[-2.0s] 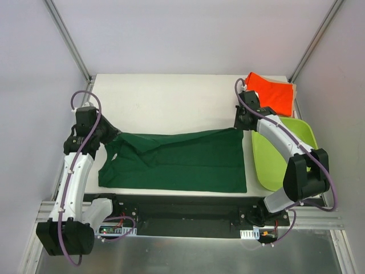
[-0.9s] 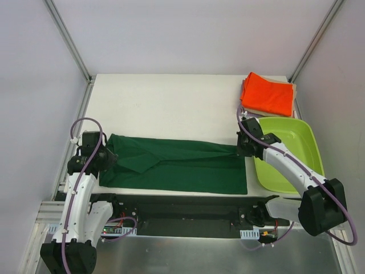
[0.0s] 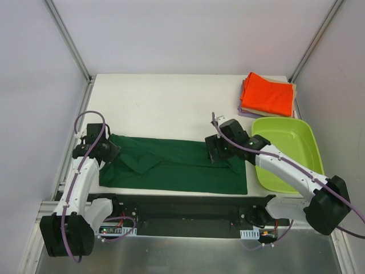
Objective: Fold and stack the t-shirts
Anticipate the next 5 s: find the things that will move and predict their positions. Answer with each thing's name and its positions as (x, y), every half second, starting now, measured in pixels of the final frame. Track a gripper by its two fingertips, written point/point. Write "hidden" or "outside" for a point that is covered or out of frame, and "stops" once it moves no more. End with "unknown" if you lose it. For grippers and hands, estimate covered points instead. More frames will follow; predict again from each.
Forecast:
robot's left gripper: (118, 154)/(118, 154) (125, 140)/(125, 140) (126, 139)/(127, 139) (127, 141)/(127, 140) (126, 140)/(127, 140) (128, 135)/(128, 135) (128, 135)/(128, 135) (125, 139)/(125, 139) (124, 163)/(124, 163) (123, 172)/(123, 172) (114, 180)/(125, 161)
robot's right gripper: (209, 157)/(224, 151) (156, 174)/(162, 163) (140, 176)/(143, 167) (143, 162)/(144, 160) (144, 160)/(144, 160) (141, 160)/(144, 157) (143, 157)/(143, 157) (144, 159)/(144, 159) (151, 173)/(151, 173) (153, 175)/(153, 174) (154, 186)/(159, 171)

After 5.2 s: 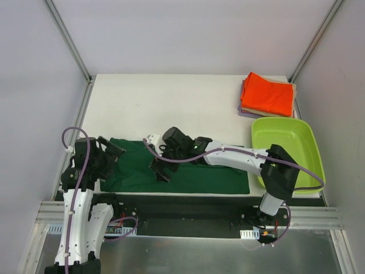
dark green t-shirt: (173, 168) (174, 166) (176, 156) (168, 145) (171, 145) (173, 145) (172, 128) stops
robot's left gripper: (113, 168)/(124, 150) (131, 163)/(143, 148) (131, 147)/(142, 132) (153, 91)/(162, 79) (156, 89)/(169, 79) (159, 132)/(175, 125) (165, 110)/(179, 102) (160, 117)/(176, 111) (156, 157)/(170, 149) stops
robot's right gripper: (158, 179)/(165, 163) (205, 156)/(221, 153) (215, 146)/(230, 148) (185, 187)/(197, 179) (189, 184)/(201, 174) (188, 193)/(198, 181) (183, 178)/(194, 166) (182, 180)/(188, 163) (184, 185)/(189, 169) (186, 178)/(191, 166) (187, 175)/(191, 166)

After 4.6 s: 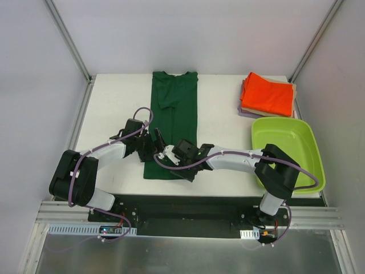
dark green t-shirt: (172, 126) (172, 126) (172, 126) (172, 126) (172, 126) (172, 127) (172, 127) (172, 127) (172, 127) (172, 127) (175, 136)
robot's left gripper: (156, 158)/(170, 150) (155, 158)/(170, 150) (155, 158)/(170, 150) (155, 158)/(169, 150) (155, 158)/(169, 150) (153, 160)/(167, 152) (137, 172)/(152, 163) (141, 176)/(148, 171) (146, 173)/(147, 172) (147, 173)/(148, 173) (152, 184)/(152, 184)
robot's right gripper: (187, 177)/(191, 166) (187, 175)/(191, 166) (187, 174)/(191, 165) (188, 171)/(188, 170) (194, 175)/(194, 174) (193, 175)/(199, 167) (196, 170)/(213, 162) (194, 173)/(213, 171) (190, 177)/(200, 176) (195, 180)/(195, 180) (197, 191)/(197, 191)

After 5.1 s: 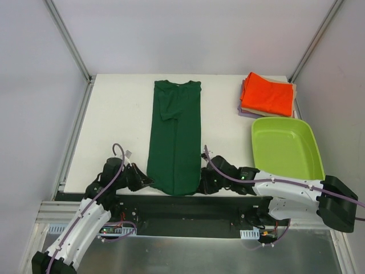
dark green t-shirt: (176, 139) (176, 126) (176, 119) (176, 115) (176, 114) (176, 114) (176, 114) (176, 114) (176, 114) stops
robot's left gripper: (153, 181)/(153, 181) (151, 159)/(152, 158) (151, 124)/(151, 124) (156, 112)/(157, 112) (156, 110)/(156, 110) (150, 111)/(163, 102) (139, 138)/(154, 129) (139, 145)/(154, 136) (146, 147)/(156, 140) (151, 143)/(154, 141) (154, 142)/(154, 142)
robot's right gripper: (197, 191)/(197, 191) (201, 160)/(201, 160) (201, 129)/(201, 129) (199, 118)/(199, 118) (197, 115)/(197, 115) (192, 112)/(206, 111) (180, 137)/(193, 132) (179, 146)/(192, 141) (184, 142)/(197, 136) (194, 149)/(209, 144) (194, 148)/(205, 145)

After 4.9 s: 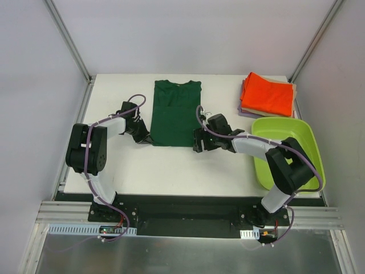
dark green t-shirt: (176, 114) (178, 127) (180, 139) (183, 152) (184, 159) (186, 159) (184, 155) (183, 153) (185, 154) (191, 156) (198, 158)
robot's left gripper: (153, 142)/(154, 142) (154, 142)/(154, 142) (148, 154)/(148, 154) (145, 159)/(145, 159) (151, 147)/(151, 147) (166, 131)/(166, 130) (161, 130)/(174, 123) (167, 126)/(181, 119) (172, 130)/(185, 123) (163, 146)/(177, 139) (149, 143)/(165, 136)
robot's right gripper: (194, 149)/(207, 145) (197, 144)/(197, 144) (193, 156)/(193, 156) (200, 176)/(200, 176) (207, 170)/(207, 170) (215, 160)/(215, 160) (216, 152)/(220, 157) (201, 150)/(212, 151) (193, 142)/(206, 147) (199, 140)/(213, 143) (216, 143)/(234, 143)

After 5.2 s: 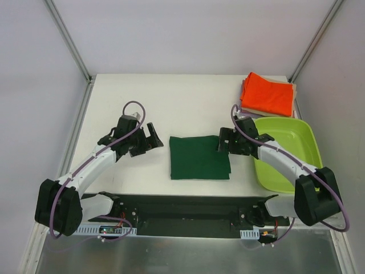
dark green t-shirt: (200, 158) (196, 158) (193, 156) (205, 133) (223, 108) (242, 87) (245, 72) (248, 72) (252, 73) (255, 71) (256, 72)
robot's left gripper: (146, 151)/(162, 144) (144, 156)/(160, 149) (139, 157)/(156, 150) (129, 156)/(146, 147) (124, 159)/(141, 149) (121, 157)/(138, 147) stops
robot's right gripper: (217, 149)/(234, 151) (214, 155)/(227, 158) (211, 150)/(211, 150) (219, 115)/(219, 115) (242, 89)/(243, 89) (249, 72)/(249, 72) (256, 58)/(256, 58) (262, 61)/(262, 61) (263, 60)/(263, 60) (270, 54)/(270, 54) (269, 61)/(269, 61)

